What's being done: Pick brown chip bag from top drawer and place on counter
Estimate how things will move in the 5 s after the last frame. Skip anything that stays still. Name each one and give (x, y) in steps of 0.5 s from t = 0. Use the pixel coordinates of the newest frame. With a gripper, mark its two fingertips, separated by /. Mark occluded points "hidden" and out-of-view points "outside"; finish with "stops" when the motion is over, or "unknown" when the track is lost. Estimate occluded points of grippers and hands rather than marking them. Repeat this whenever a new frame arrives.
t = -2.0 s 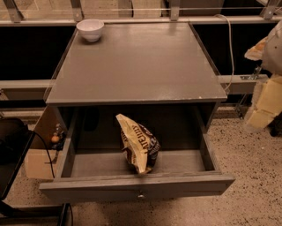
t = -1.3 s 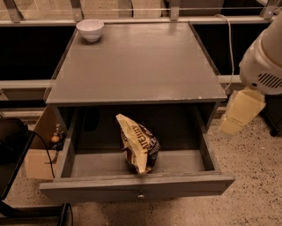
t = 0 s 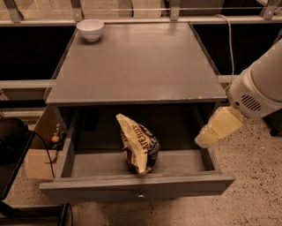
robot gripper: (199, 144)/(203, 136) (181, 145)/(186, 136) (169, 144)/(176, 136) (162, 143)/(169, 135) (156, 141)/(163, 134) (148, 139)/(155, 133) (137, 138)/(145, 133) (126, 140)/(137, 135) (112, 144)/(134, 139) (103, 150)/(137, 141) (107, 155)/(149, 142)

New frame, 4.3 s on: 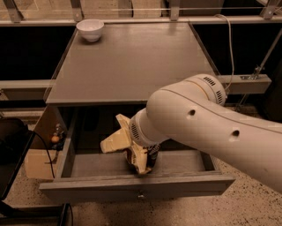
brown chip bag: (139, 144) (139, 144) (139, 144) (139, 144) (138, 143) (136, 143) (136, 143) (135, 143) (135, 143) (136, 139) (133, 127)
robot gripper: (102, 148)/(133, 141) (106, 153)/(145, 142) (110, 155)/(152, 142) (112, 154)/(155, 141) (113, 151)/(154, 140) (115, 149)/(151, 139) (121, 148)/(145, 140) (125, 145)/(138, 141) (126, 145)/(137, 141) (128, 140)/(139, 137) (127, 127)/(138, 124)

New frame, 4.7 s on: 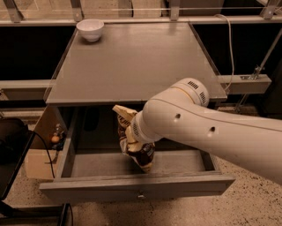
brown chip bag: (135, 137) (132, 121) (125, 105) (114, 89) (104, 72) (109, 53) (111, 42) (111, 38) (112, 38) (109, 41) (105, 40)
robot gripper: (128, 137)/(139, 135) (127, 121)/(138, 119) (119, 104)/(131, 102) (108, 85)/(122, 84) (98, 67)/(112, 67) (101, 48)/(115, 49) (105, 38)/(118, 40) (108, 35)/(119, 38) (110, 38)/(120, 41) (108, 43)/(118, 47) (104, 44)/(115, 49)

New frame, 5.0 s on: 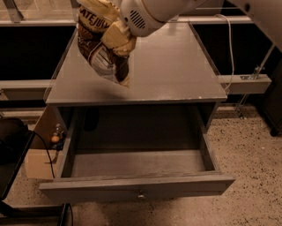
brown chip bag: (105, 40) (101, 37) (103, 39) (107, 42) (109, 43) (113, 44) (120, 46) (124, 50) (123, 54) (120, 56) (119, 59)
robot gripper: (104, 44)/(115, 49) (102, 42)/(113, 47) (104, 43)/(115, 47) (108, 44)/(118, 48) (111, 44)/(121, 48) (115, 45)/(124, 48) (122, 46)/(131, 49) (128, 48)/(136, 51) (128, 50)/(137, 54) (125, 49)/(135, 55) (122, 49)/(132, 57)

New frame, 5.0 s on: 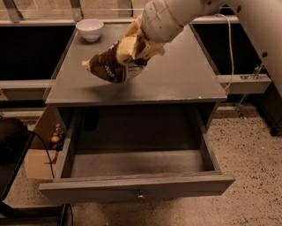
brown chip bag: (119, 59) (121, 68) (123, 73) (126, 75) (129, 74) (132, 73) (134, 71) (135, 68) (136, 67) stops
robot gripper: (122, 49)/(132, 57) (126, 58)/(135, 67) (130, 62)/(139, 72) (134, 65)/(142, 74) (137, 66)/(145, 75) (139, 66)/(146, 75) (141, 66)/(148, 74) (142, 64)/(149, 73) (144, 63)/(150, 72) (145, 63)/(151, 72) (143, 59)/(153, 74)

